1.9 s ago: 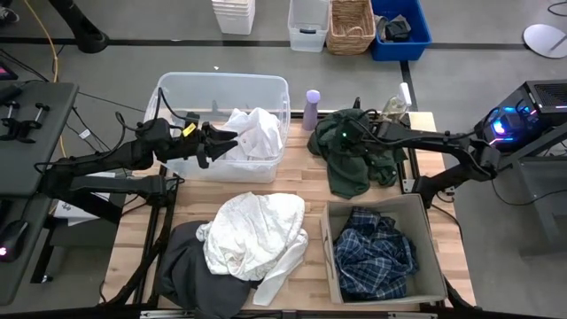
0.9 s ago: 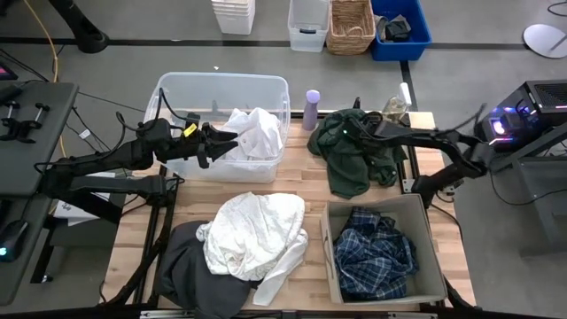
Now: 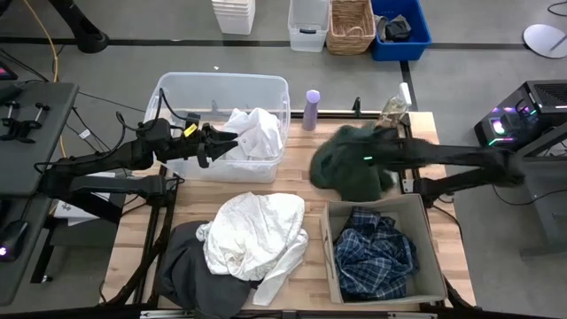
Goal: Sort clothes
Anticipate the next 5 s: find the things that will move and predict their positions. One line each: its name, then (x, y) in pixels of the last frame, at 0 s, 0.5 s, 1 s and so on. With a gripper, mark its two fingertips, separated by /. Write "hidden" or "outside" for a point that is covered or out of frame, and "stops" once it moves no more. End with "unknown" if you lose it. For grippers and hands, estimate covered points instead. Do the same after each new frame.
dark green garment: (353, 162) (371, 121) (393, 228) (383, 237) (377, 243) (383, 243) stops
large white towel: (252, 234) (252, 234) (252, 234) (252, 234) (252, 234) (252, 234) (252, 234) (252, 234) (249, 218) (233, 136) (216, 54)
small white cloth: (281, 265) (281, 265) (281, 265) (281, 265) (281, 265) (281, 265) (281, 265) (281, 265) (282, 264) (290, 261) (297, 258)
robot's left gripper: (237, 136)/(237, 143) (234, 124)/(234, 130) (228, 111)/(226, 116) (226, 109)/(225, 113) (226, 108)/(225, 111) (236, 131)/(233, 139) (246, 160)/(244, 175) (262, 212)/(259, 228) (263, 220)/(267, 234) (278, 216)/(278, 217) (162, 18)/(162, 18)
robot's right gripper: (357, 143)/(358, 144) (400, 130)/(399, 128) (422, 222)/(420, 220) (406, 235)/(406, 232) (361, 252)/(361, 250) (373, 256)/(376, 252) (371, 242)/(380, 234) (373, 196)/(383, 188) (373, 198)/(381, 186) (371, 196)/(379, 184) (364, 187)/(373, 177)

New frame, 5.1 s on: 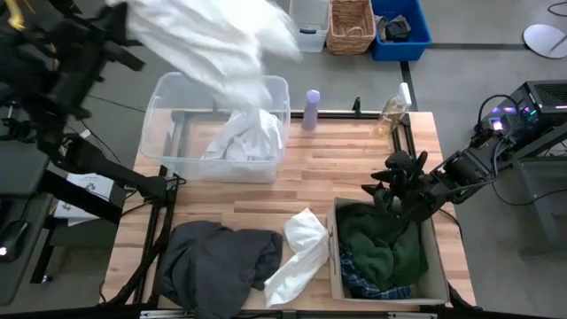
large white towel: (213, 37) (224, 68) (236, 99) (232, 113) (228, 127) (227, 122) (223, 125) stops
small white cloth: (299, 258) (299, 258) (299, 258) (299, 258) (299, 258) (299, 258) (299, 258) (297, 264) (311, 175) (222, 103) (215, 111)
robot's left gripper: outside (232, 93)/(232, 94) (203, 34)/(204, 34) (222, 112)/(222, 112) (228, 117)/(236, 128) (276, 206)/(272, 228) (310, 237)/(309, 256) (302, 236)/(302, 244) (302, 176)/(302, 176) (214, 95)/(214, 95) (219, 122)/(226, 135)
robot's right gripper: (362, 186)/(371, 176) (359, 179)/(368, 170) (358, 180)/(368, 171) (358, 178)/(368, 169) (358, 178)/(368, 169) (359, 181)/(368, 172) (359, 182)/(369, 173) (359, 182)/(368, 172) (359, 177)/(368, 168) stops

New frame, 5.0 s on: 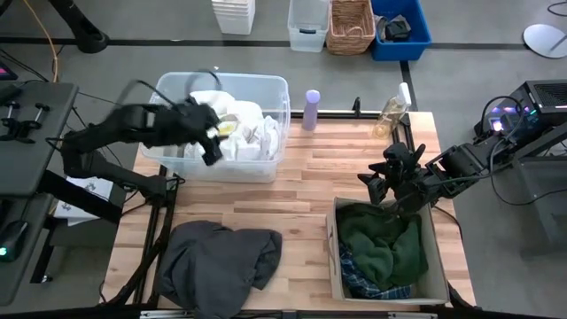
dark gray garment: (217, 265) (217, 265) (217, 265) (219, 264) (285, 228) (340, 207) (372, 205) (382, 218) (384, 235) (383, 250) (383, 251)
robot's left gripper: (219, 122)/(226, 135) (229, 194)/(226, 216) (203, 258)/(197, 277) (210, 254)/(207, 268) (282, 220)/(282, 222) (318, 168)/(318, 171) (349, 162)/(348, 165) (374, 165)/(373, 167) (386, 265)/(383, 271) (373, 264)/(360, 283) (305, 180)/(293, 203)
robot's right gripper: (358, 175)/(368, 167) (359, 175)/(369, 167) (359, 176)/(369, 166) (359, 176)/(369, 166) (358, 178)/(367, 169) (379, 143)/(383, 133) (405, 113)/(409, 102) (406, 111)/(411, 101) (401, 118)/(406, 107) (370, 187)/(371, 174) (350, 243)/(354, 228)

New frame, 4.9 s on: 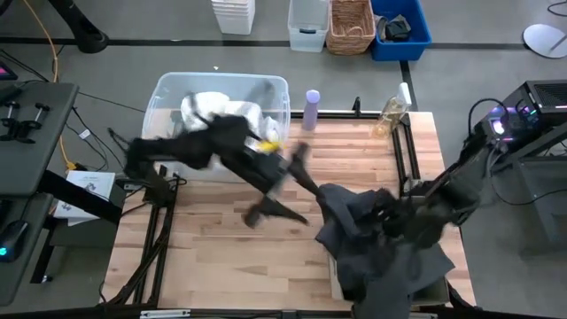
dark gray garment: (383, 250) (385, 258) (378, 266) (378, 266) (383, 261) stops
robot's left gripper: (325, 203)/(310, 224) (248, 165)/(241, 186) (226, 185)/(218, 203) (224, 191)/(219, 209) (228, 197)/(221, 216) (217, 178)/(212, 189) (215, 177)/(215, 178) (213, 175)/(213, 175) (219, 187)/(219, 187) stops
robot's right gripper: (352, 236)/(354, 221) (374, 273)/(381, 258) (352, 296)/(363, 287) (354, 276)/(366, 269) (357, 245)/(369, 238) (335, 210)/(346, 204) (328, 175)/(334, 169) (308, 161)/(308, 161) (326, 155)/(326, 155) (345, 161)/(345, 161) (333, 169)/(333, 169)

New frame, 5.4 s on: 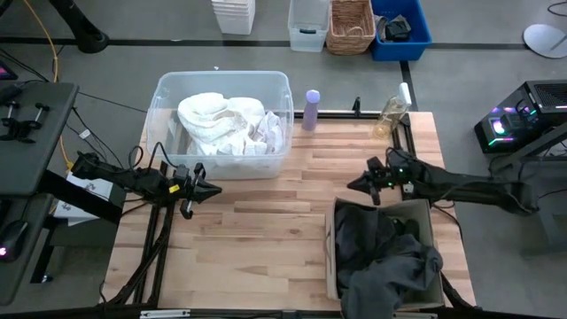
robot's right gripper: (346, 186)/(346, 186) (360, 186)/(360, 186) (362, 166)/(362, 166) stops

